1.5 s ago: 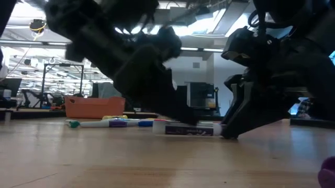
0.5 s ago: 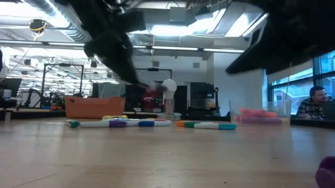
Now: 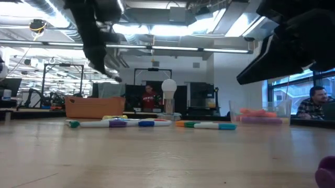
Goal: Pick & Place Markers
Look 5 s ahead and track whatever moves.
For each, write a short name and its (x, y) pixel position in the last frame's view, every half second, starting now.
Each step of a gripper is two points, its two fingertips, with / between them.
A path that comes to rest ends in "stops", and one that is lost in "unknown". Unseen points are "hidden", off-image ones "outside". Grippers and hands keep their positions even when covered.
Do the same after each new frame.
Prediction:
purple Expo marker: (328, 172) (328, 172) (328, 172) (325, 172) (276, 146) (212, 96) (223, 69) (233, 43) (173, 64) (113, 85) hidden
robot's left gripper: (104, 73)/(104, 74) (92, 95)/(94, 96) (91, 86)/(95, 89) (110, 53)/(112, 51) (162, 42)/(162, 36) (190, 56)/(196, 56) (219, 41)/(226, 34) (225, 27)/(226, 23) (196, 77)/(198, 76) (123, 78)/(124, 80) (109, 88)/(110, 90)
robot's right gripper: (238, 80)/(237, 77) (284, 93)/(260, 94) outside outside outside/(324, 171) (240, 111)/(240, 108) (240, 63)/(239, 66) (242, 55)/(240, 58) (248, 76)/(246, 81) (250, 83)/(249, 88) (248, 85)/(247, 89)

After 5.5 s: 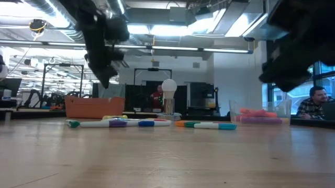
pink Expo marker: hidden hidden hidden hidden hidden (281, 165) (224, 141) (187, 126) (171, 112) (136, 89) (104, 88)
robot's left gripper: (103, 83)/(107, 88) (124, 48)/(129, 48) (134, 34)/(139, 30) (132, 33)/(136, 29) (132, 34)/(136, 29) (141, 57)/(146, 56) (176, 74)/(178, 73) (181, 122)/(178, 122) (173, 131)/(172, 132) (131, 80)/(131, 81) (101, 93)/(102, 94)
robot's right gripper: (276, 69)/(264, 81) outside outside outside outside (308, 150)/(294, 142) (233, 137)/(229, 135) (202, 130)/(201, 129) (201, 129)/(200, 128) (201, 88)/(203, 88) (206, 91)/(209, 90)

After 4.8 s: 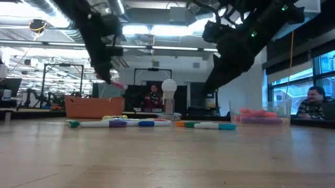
pink Expo marker: (110, 82) (93, 98) hidden hidden hidden hidden hidden hidden hidden hidden hidden
yellow highlighter: (115, 118) (115, 118) (115, 118) (115, 118) (115, 118) (115, 118) (115, 118) (115, 118) (86, 118) (55, 117) (27, 116)
thin marker with yellow cap: hidden hidden hidden hidden hidden hidden (136, 119) (131, 119) (117, 119) stops
robot's left gripper: (110, 82)/(110, 84) (92, 107)/(92, 108) (101, 93)/(103, 94) (145, 66)/(146, 63) (196, 97)/(198, 95) (171, 121)/(172, 122) (160, 119)/(161, 119) (146, 119)/(146, 120) (143, 123)/(143, 123) (120, 103)/(121, 104) (112, 113)/(119, 115)
robot's right gripper: (205, 93)/(207, 91) (215, 92)/(218, 91) (221, 94)/(225, 92) (237, 115)/(243, 114) (236, 109)/(240, 109) (240, 111)/(244, 111) stops

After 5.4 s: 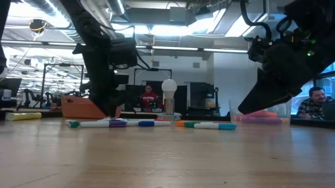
yellow highlighter: (24, 116) (24, 116) (24, 116) (24, 116) (24, 116) (24, 116) (24, 116) (24, 116) (26, 116) (41, 112) (103, 93)
thin marker with yellow cap: (115, 119) (112, 119) (38, 92) hidden hidden hidden hidden hidden hidden hidden hidden
robot's left gripper: (109, 115)/(114, 118) (108, 123)/(110, 124) (85, 97)/(86, 97) outside outside outside (34, 75)/(38, 79) (37, 98)/(43, 102) (24, 114)/(30, 119) (39, 117)/(41, 119) (97, 94)/(100, 95)
robot's right gripper: (241, 110)/(243, 111) (241, 109)/(243, 111) (239, 108)/(242, 110) (234, 101)/(236, 104) (229, 93)/(230, 98) (227, 89)/(228, 95) (227, 89)/(228, 94) (228, 89)/(229, 96) (230, 92)/(231, 98) (233, 91)/(232, 98) (218, 79)/(223, 90)

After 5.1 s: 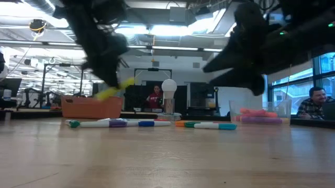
yellow highlighter: (115, 89) (173, 58) (181, 48) (182, 47) (191, 65) (230, 73) (249, 87) (261, 104) (267, 111) stops
robot's left gripper: (116, 90)/(118, 90) (174, 60)/(176, 57) (184, 48)/(185, 45) (185, 44)/(186, 41) (176, 66)/(178, 64) (168, 108)/(172, 110) (171, 108)/(175, 109) (176, 104)/(180, 104) (176, 98)/(180, 99) (143, 78)/(145, 78) (112, 100)/(117, 101)
robot's right gripper: (207, 72)/(213, 84) (184, 32)/(187, 46) (184, 34)/(189, 48) (180, 37)/(181, 41) (184, 56)/(186, 59) (225, 74)/(227, 74) (254, 79)/(256, 77) (255, 101)/(262, 95) (205, 67)/(212, 72) (207, 54)/(210, 61) (206, 72)/(208, 76)

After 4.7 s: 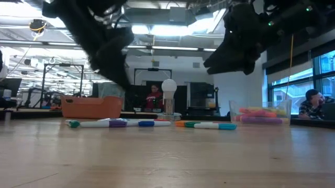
thin white marker: (113, 121) (110, 120) (107, 120) (102, 120) hidden hidden hidden hidden hidden hidden hidden
thin marker with green cap: (72, 123) (72, 123) (72, 123) (72, 123) (72, 123) (72, 123) (72, 123) (71, 123) (68, 122) (64, 122) (53, 55)
thin marker with purple cap: (103, 124) (103, 124) (103, 124) (103, 124) (103, 124) (103, 124) (103, 124) (104, 124) (109, 124) (115, 124) (115, 124)
robot's left gripper: (130, 89)/(133, 89) (112, 103)/(118, 105) (106, 121)/(111, 124) (97, 111)/(98, 111) outside outside (49, 53)/(40, 47) (88, 78)/(80, 79) (76, 118)/(67, 119) (65, 125)/(63, 125) (55, 60)/(55, 60)
robot's right gripper: (205, 65)/(209, 71) (207, 72)/(208, 75) (208, 73)/(209, 76) (209, 75)/(210, 79) (211, 77)/(212, 81) (211, 77)/(212, 80) (211, 78)/(212, 82) (216, 89)/(217, 91) (221, 94)/(222, 96) stops

